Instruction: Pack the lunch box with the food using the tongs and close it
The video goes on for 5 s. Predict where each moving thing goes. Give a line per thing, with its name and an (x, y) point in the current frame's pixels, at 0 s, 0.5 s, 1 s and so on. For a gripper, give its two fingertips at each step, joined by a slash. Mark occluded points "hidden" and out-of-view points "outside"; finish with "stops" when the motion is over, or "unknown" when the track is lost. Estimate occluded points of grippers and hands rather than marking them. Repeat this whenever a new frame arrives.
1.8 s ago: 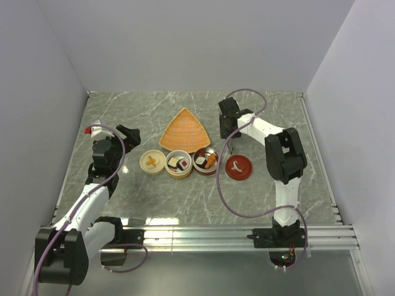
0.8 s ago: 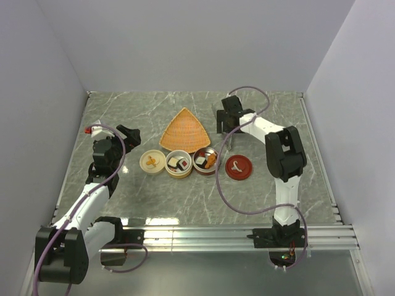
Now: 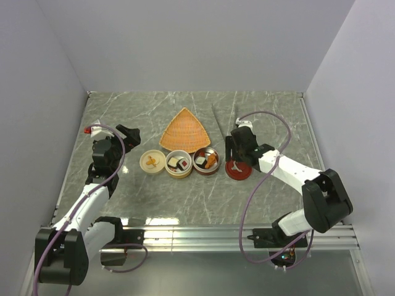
red round lid: (238, 167) (238, 167) (239, 168) (239, 162) (226, 153) (210, 150) (205, 157) (206, 158) stops
robot's right gripper: (229, 155)/(245, 154) (231, 163)/(245, 162) (236, 167)/(242, 167) (242, 164)/(242, 164) (229, 141)/(229, 141) (210, 150)/(210, 150) (206, 155)/(206, 155) (207, 156)/(207, 156) (211, 157)/(211, 157) (210, 158)/(210, 158) (205, 159)/(212, 158)

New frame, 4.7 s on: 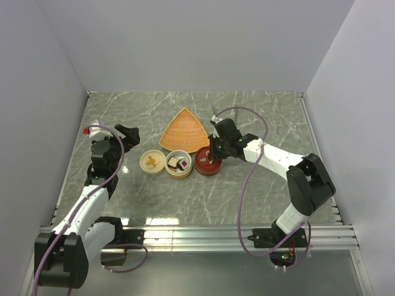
cream round lid: (152, 162) (152, 162) (152, 162) (152, 162) (152, 162) (152, 162) (152, 161) (152, 161) (156, 156) (172, 155) (178, 158)
robot's left gripper: (121, 137)/(136, 128) (121, 137)/(136, 128) (119, 138)/(135, 128) (131, 152)/(146, 142) (142, 157)/(154, 150) (148, 156)/(154, 153) (152, 158)/(152, 158) (151, 157)/(151, 157) (154, 152)/(154, 152) (169, 151)/(169, 151) (178, 156)/(178, 156)
robot's right gripper: (210, 158)/(210, 158) (202, 157)/(211, 155) (205, 135)/(216, 132) (206, 129)/(217, 125) (212, 132)/(223, 128) stops

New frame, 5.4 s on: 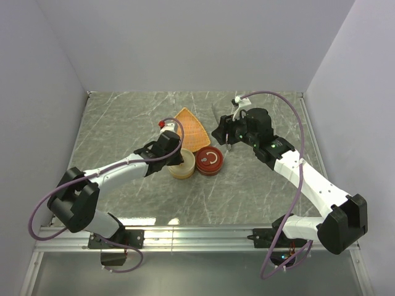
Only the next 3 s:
robot's left gripper: (182, 158)/(182, 158) (182, 157)/(182, 157) (179, 158)/(184, 158) (172, 155)/(187, 154) (147, 136)/(167, 132) (104, 126)/(124, 116) (103, 126)/(123, 116)
robot's right gripper: (213, 133)/(223, 129) (212, 133)/(223, 129) (212, 133)/(223, 129) (212, 133)/(223, 129) (221, 134)/(232, 131) (255, 127)/(268, 129) (259, 124)/(271, 126)

